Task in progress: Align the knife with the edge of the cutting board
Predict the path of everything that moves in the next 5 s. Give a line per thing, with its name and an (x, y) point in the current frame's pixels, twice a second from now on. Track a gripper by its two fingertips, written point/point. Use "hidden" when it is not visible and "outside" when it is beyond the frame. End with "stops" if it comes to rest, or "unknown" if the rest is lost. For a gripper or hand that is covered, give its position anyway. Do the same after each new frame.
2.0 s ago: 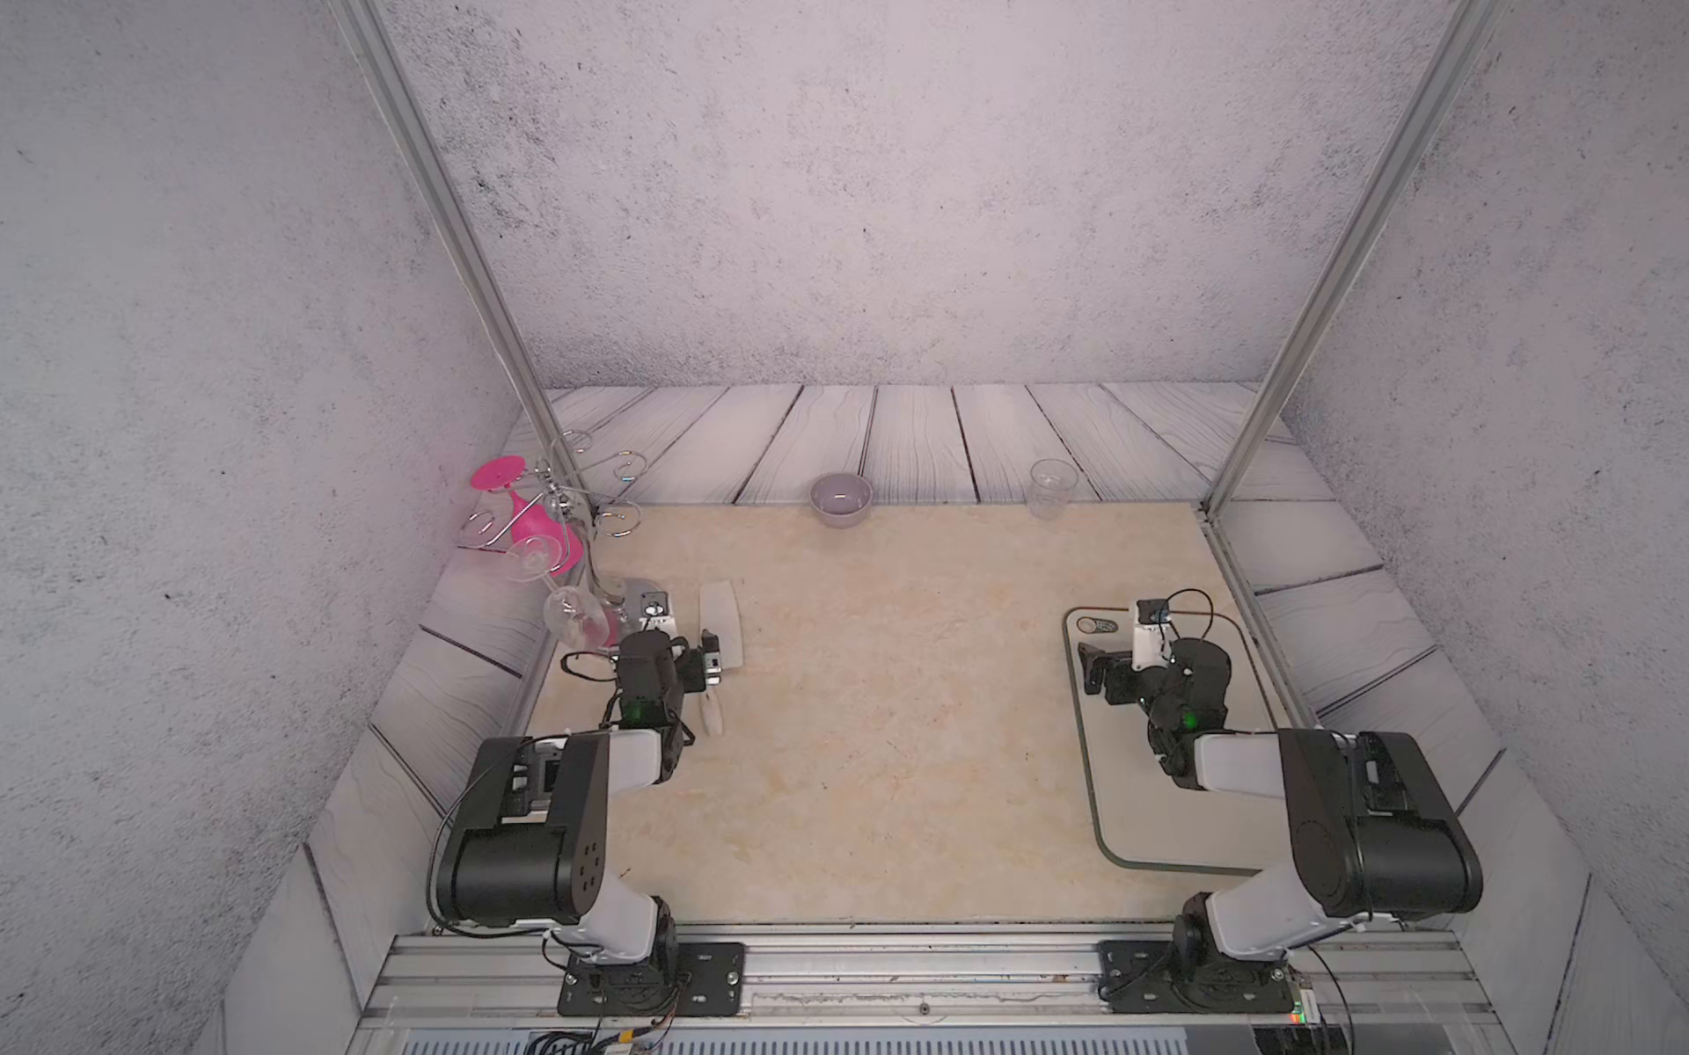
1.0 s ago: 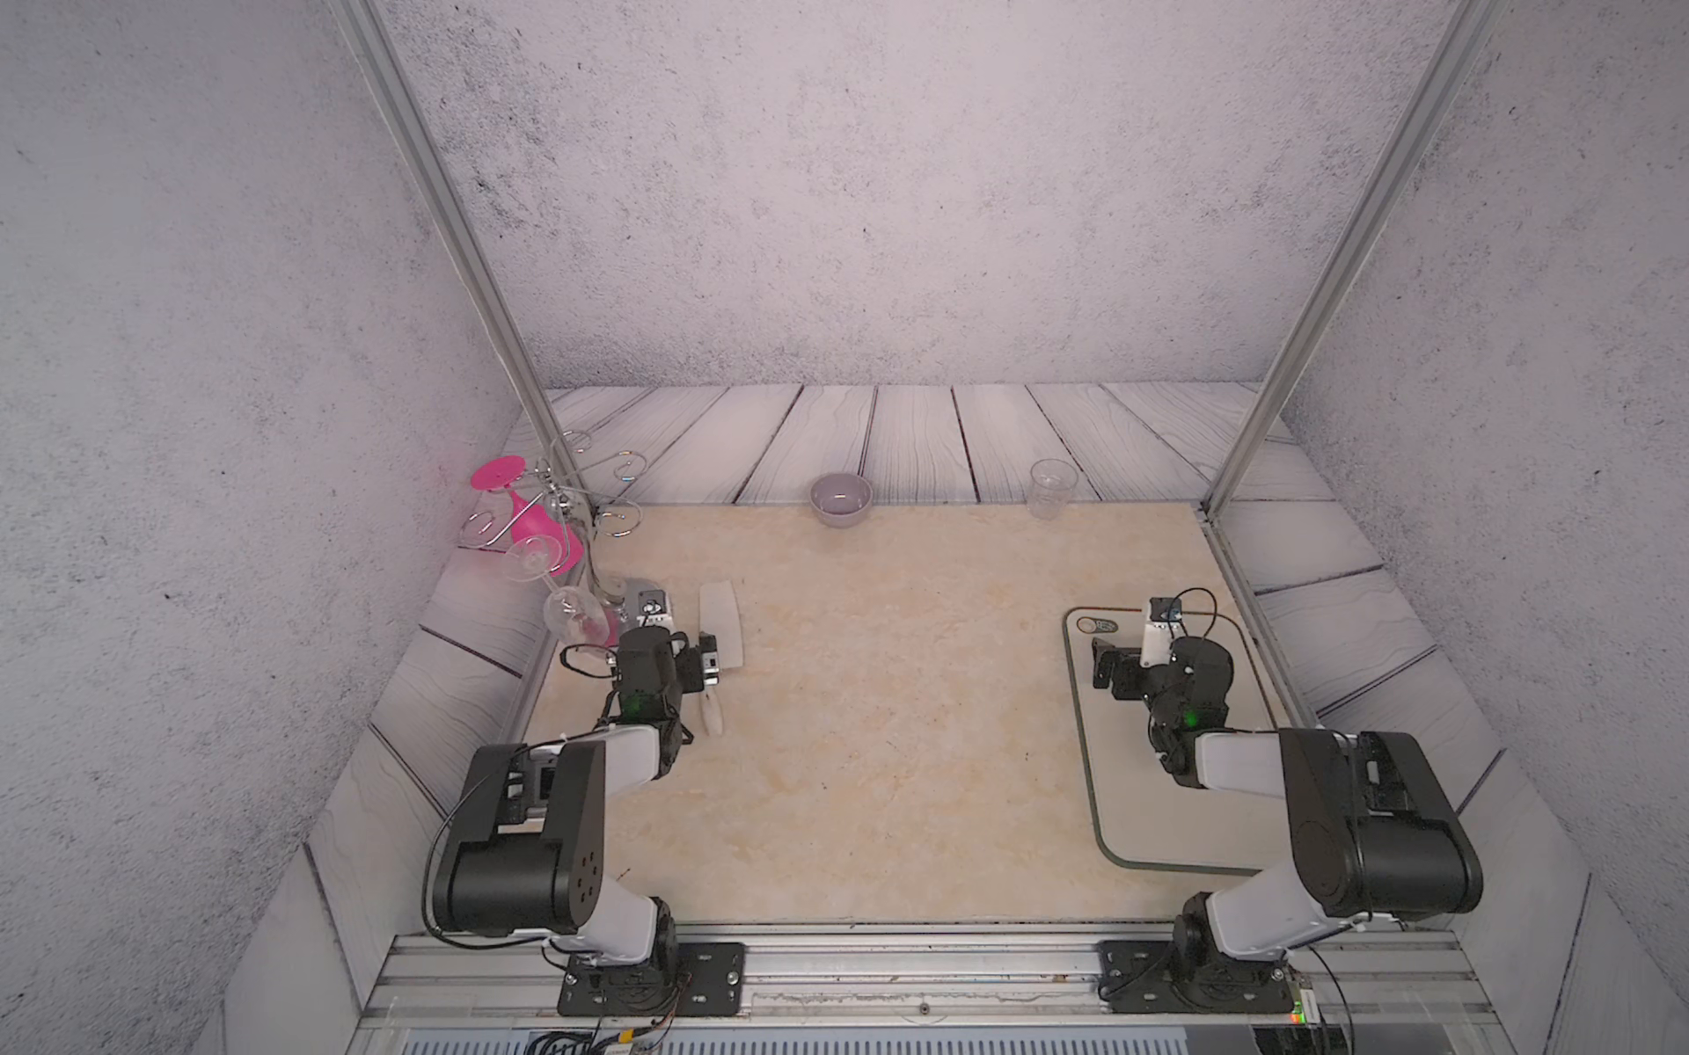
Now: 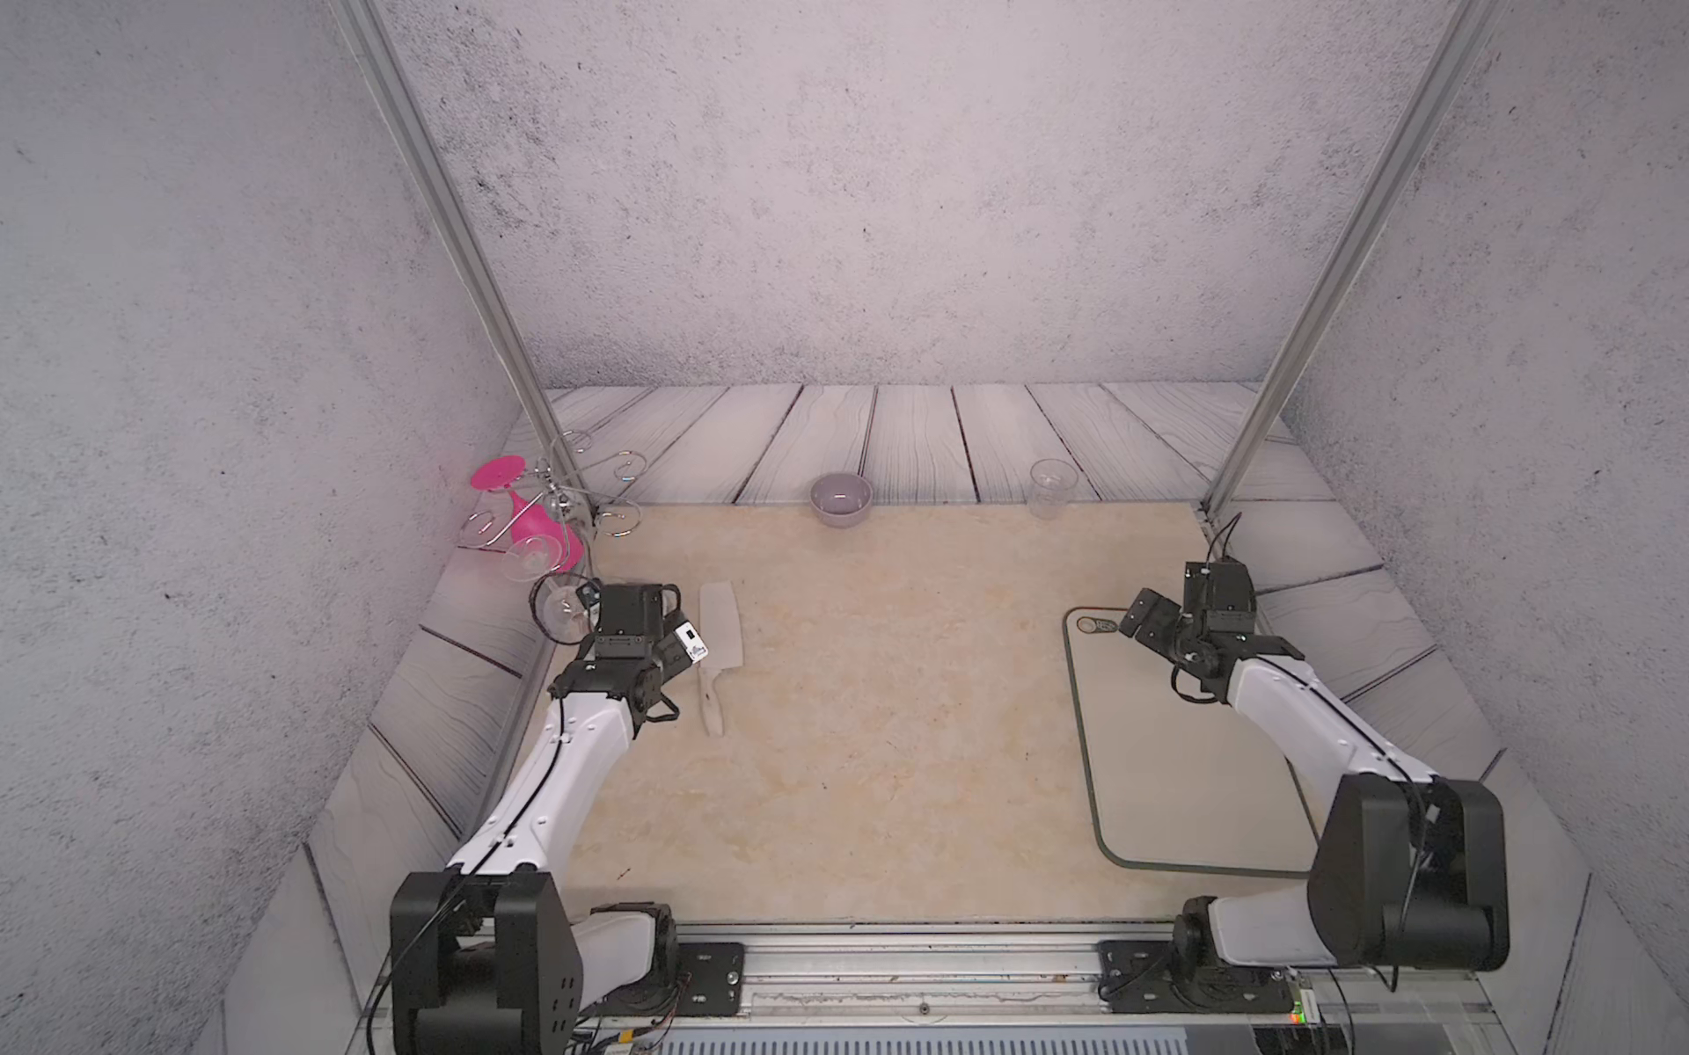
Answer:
beige cutting board with green rim: (1180, 736) (1180, 736) (1180, 736) (1102, 711) (1049, 703) (1035, 704) (1035, 704) (1020, 701) (985, 694) (955, 700) (927, 714)
robot's left gripper: (619, 675)/(680, 636) (707, 686)/(775, 666) (713, 687)/(781, 669) (712, 689)/(780, 672) (697, 693)/(767, 672) (730, 687)/(797, 670) (832, 650)/(892, 646) (871, 657)/(926, 653) (855, 677)/(911, 675) (783, 762)/(848, 753) (767, 777)/(833, 767)
robot's right gripper: (1133, 612)/(1194, 647) (1057, 599)/(1114, 622) (1021, 609)/(1078, 625) (949, 621)/(1005, 627) (847, 679)/(905, 672) (976, 663)/(1043, 668) (1125, 707)/(1188, 750) (1105, 713)/(1161, 759) (1074, 683)/(1132, 716) (994, 680)/(1054, 693) (977, 684)/(1037, 695)

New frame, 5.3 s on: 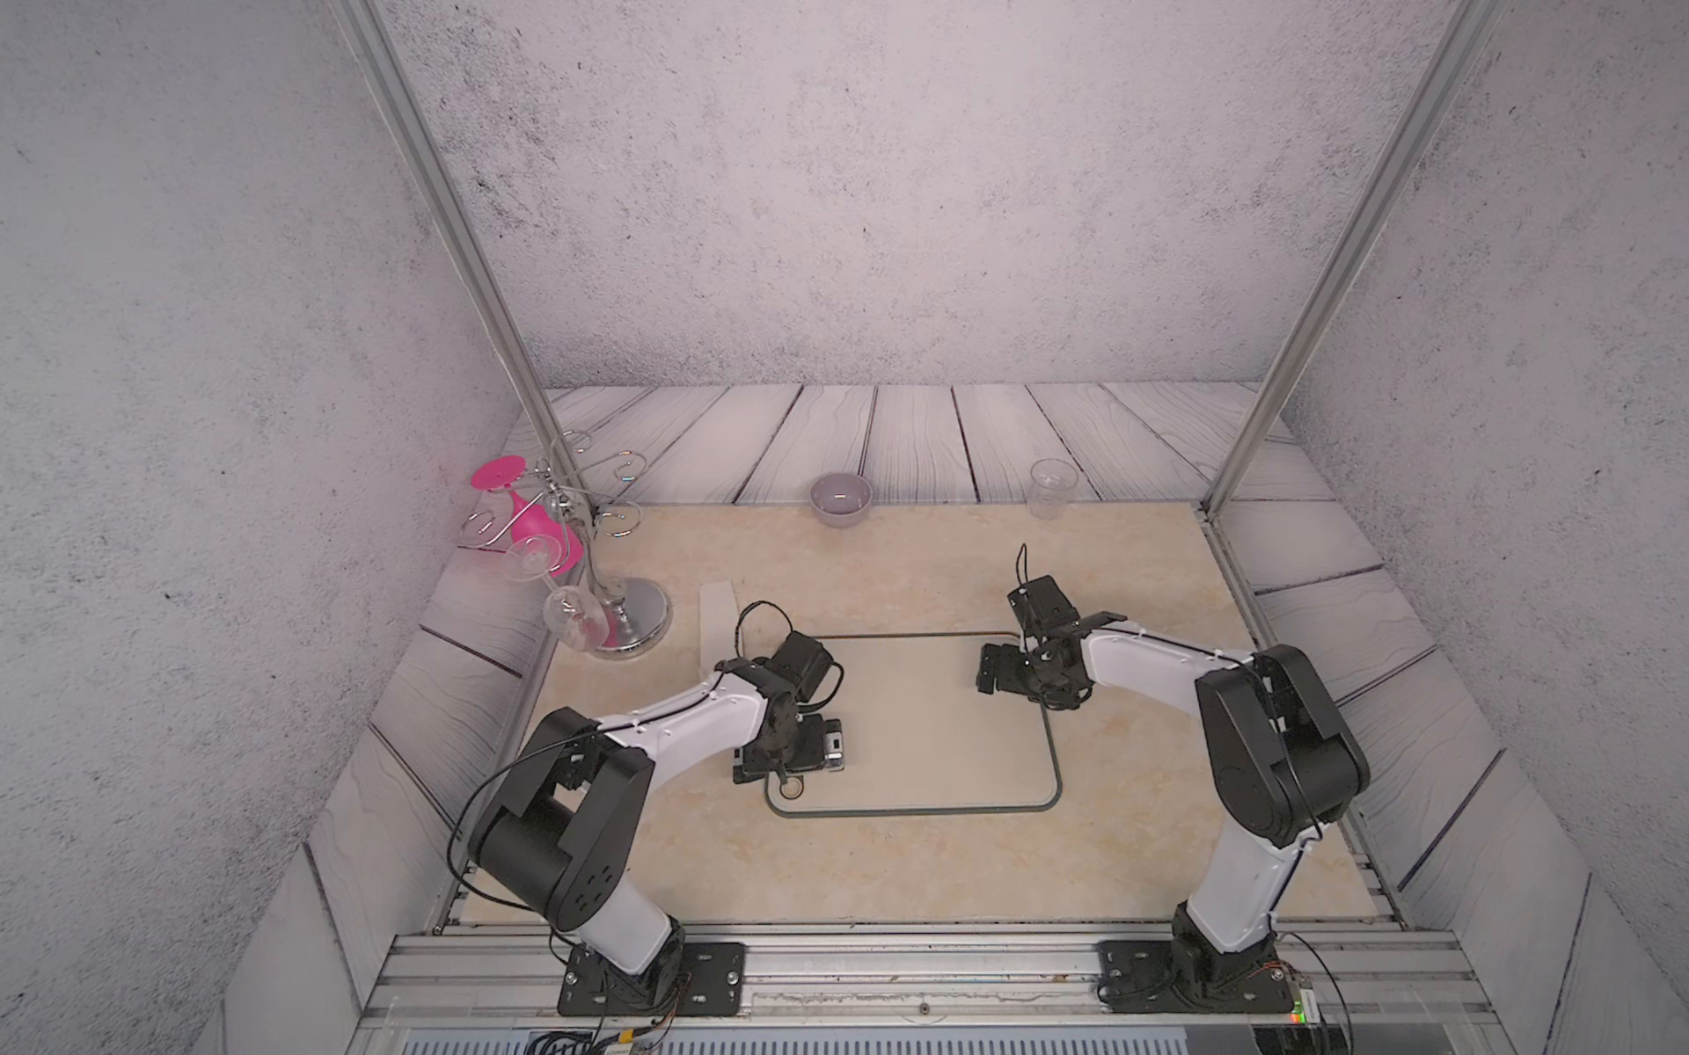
cream kitchen knife: (718, 651) (718, 651) (718, 651) (718, 651) (718, 651) (718, 651) (718, 651) (718, 651) (718, 649) (729, 641) (806, 660)
robot's left gripper: (768, 772)/(834, 764) (769, 763)/(835, 759) (773, 744)/(838, 743) (797, 712)/(860, 710) (756, 673)/(823, 667) (686, 679)/(737, 666) (688, 691)/(724, 682) (699, 692)/(721, 686) (704, 690)/(718, 686) (714, 680)/(728, 677) (773, 694)/(788, 691)
robot's right gripper: (977, 683)/(1037, 695) (977, 682)/(1037, 694) (979, 679)/(1040, 692) (969, 680)/(1029, 691) (988, 652)/(1052, 662) (1017, 684)/(1083, 695) (1022, 692)/(1087, 705) (1023, 694)/(1088, 708) (1024, 694)/(1089, 708) (1032, 695)/(1098, 712) (1058, 721)/(1127, 742)

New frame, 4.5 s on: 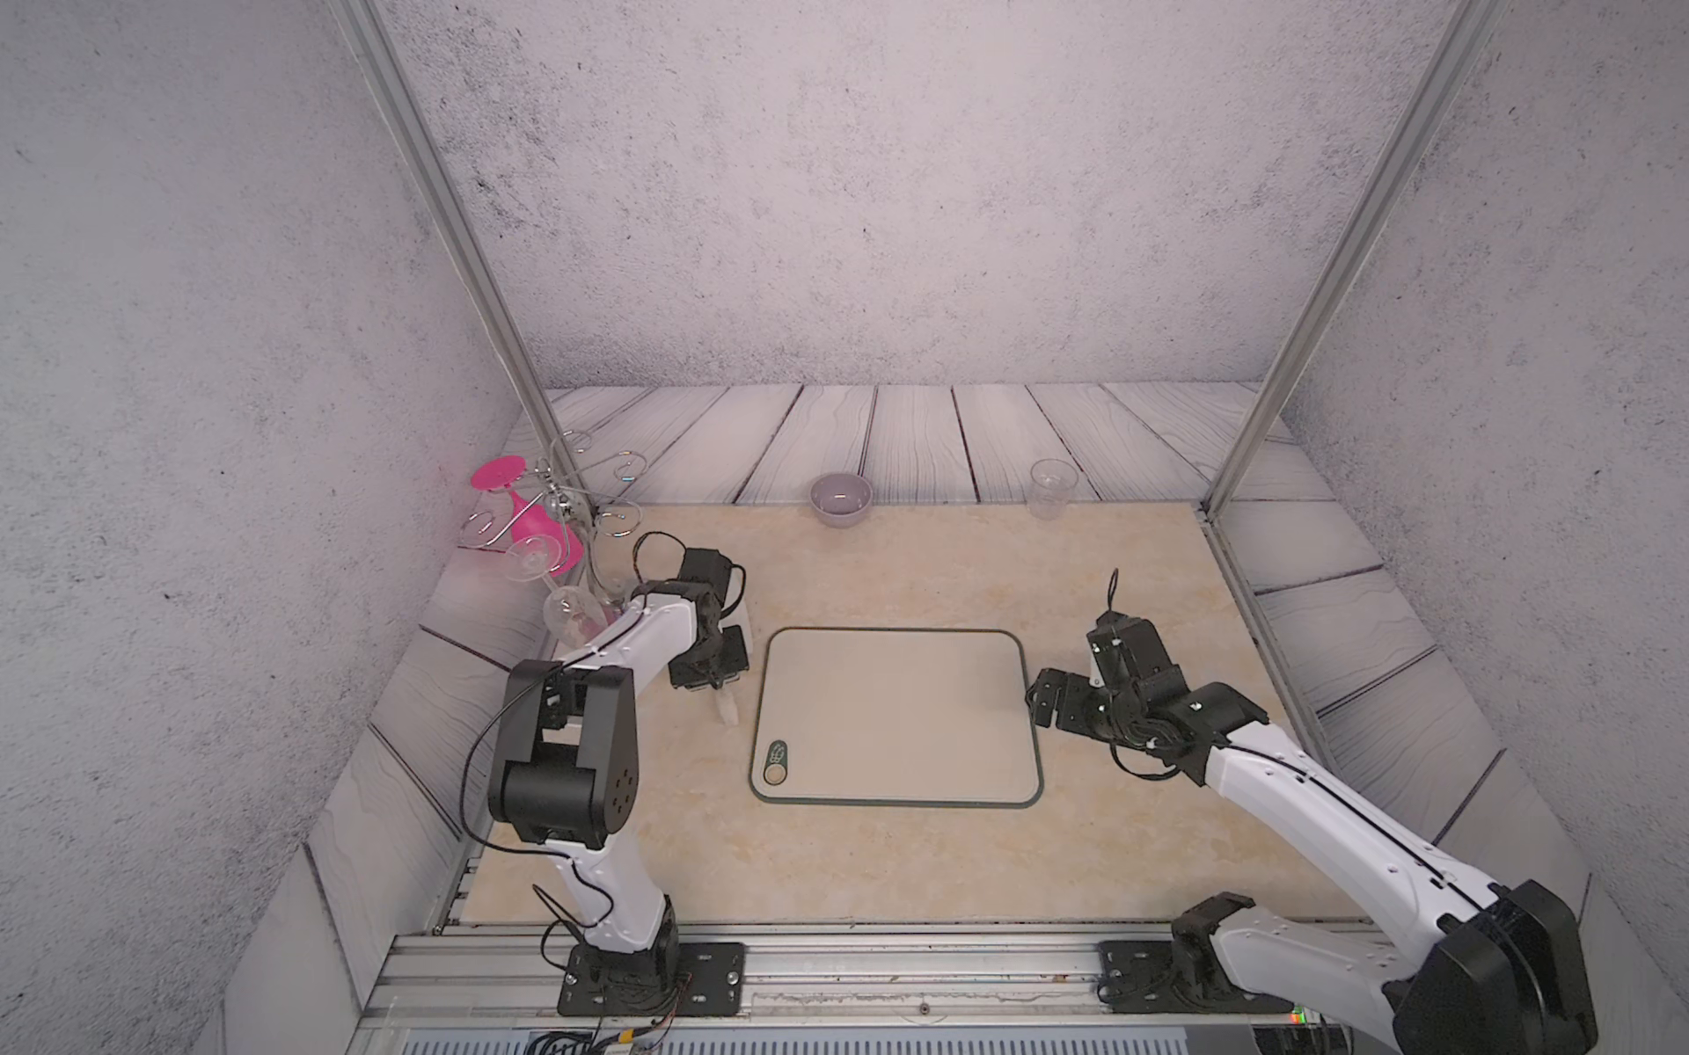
cream kitchen knife: (728, 641) (805, 660) (882, 678) (948, 695) (990, 708) (1001, 714) stops
robot's left gripper: (714, 680)/(728, 677) (773, 694)/(788, 691) (861, 721)/(877, 720) (935, 742)/(951, 742) (975, 748)/(991, 749) (980, 754)/(996, 754) (983, 756)/(999, 756) (984, 756)/(1000, 756) (986, 756)/(1001, 756) (980, 755)/(1009, 756) (955, 724)/(1024, 724)
robot's right gripper: (1032, 695)/(1098, 712) (1058, 721)/(1127, 742) (1100, 741)/(1172, 769) (1108, 750)/(1180, 781) (1118, 755)/(1189, 790) stops

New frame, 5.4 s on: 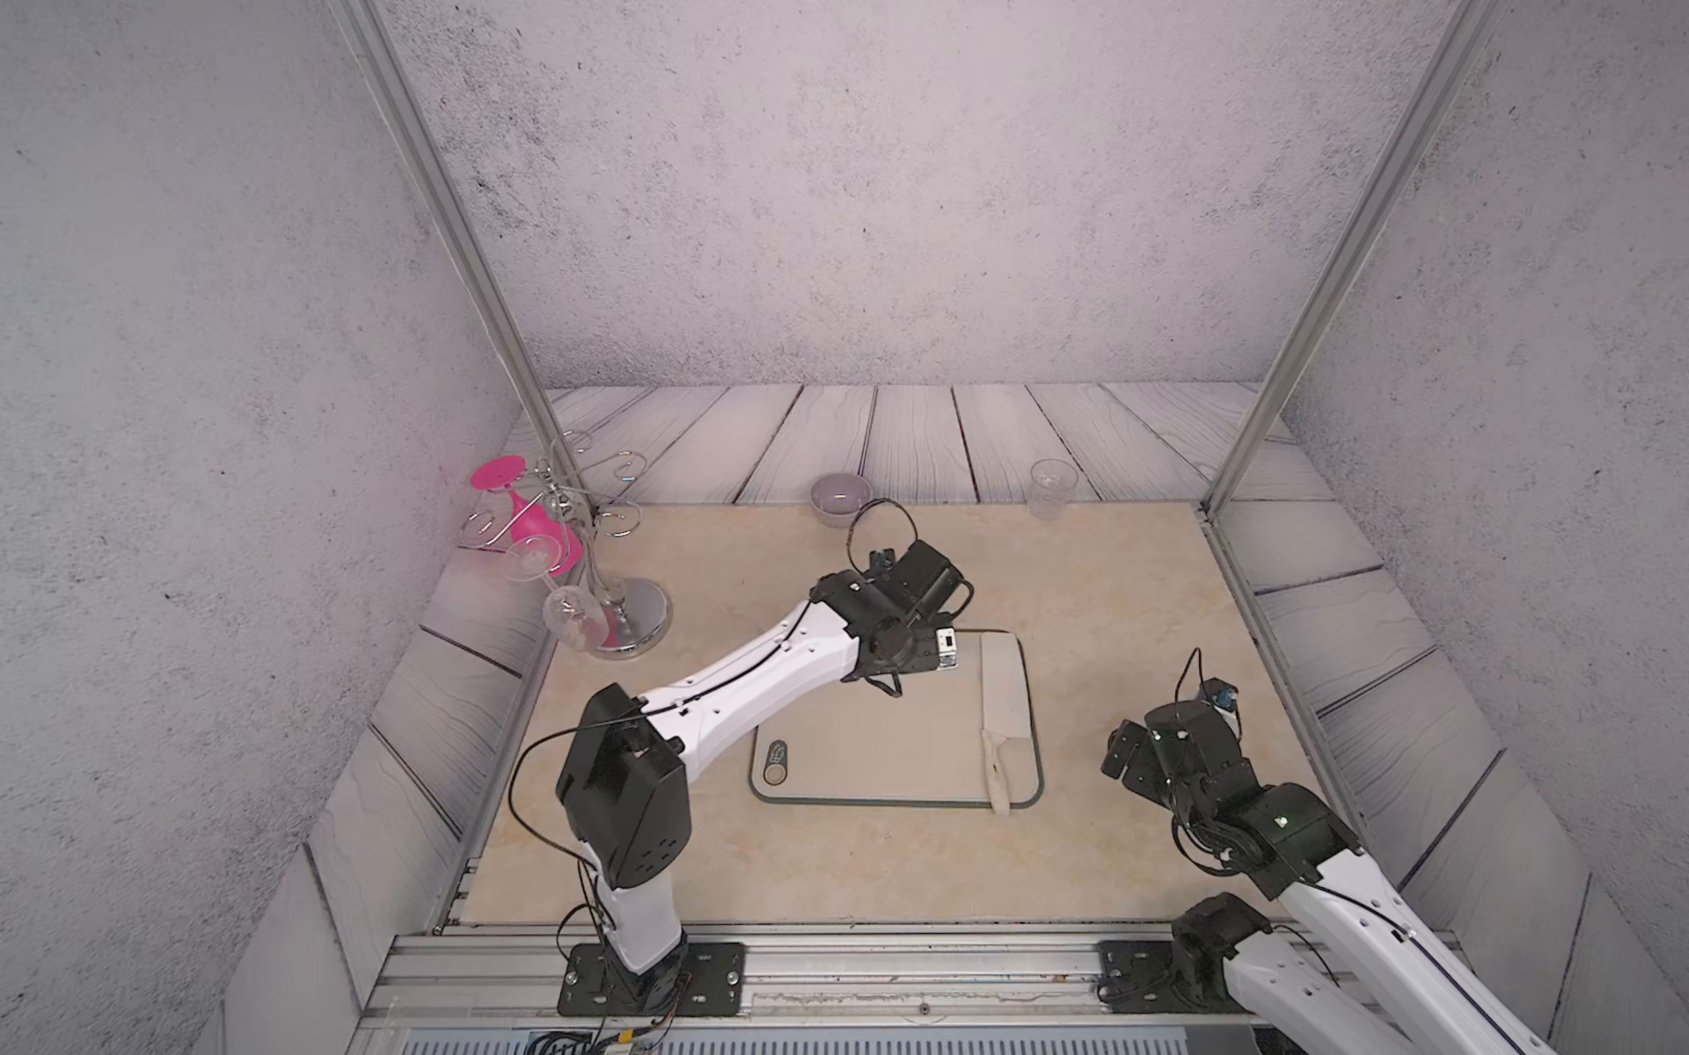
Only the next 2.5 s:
robot's left gripper: (867, 657)/(937, 648) (676, 659)/(750, 647) (629, 665)/(699, 656) (642, 649)/(708, 646) stops
robot's right gripper: (1116, 738)/(1190, 773) (1128, 678)/(1204, 705) (1157, 656)/(1227, 688) (1156, 676)/(1225, 705) (1154, 635)/(1222, 660) (1117, 643)/(1184, 654)

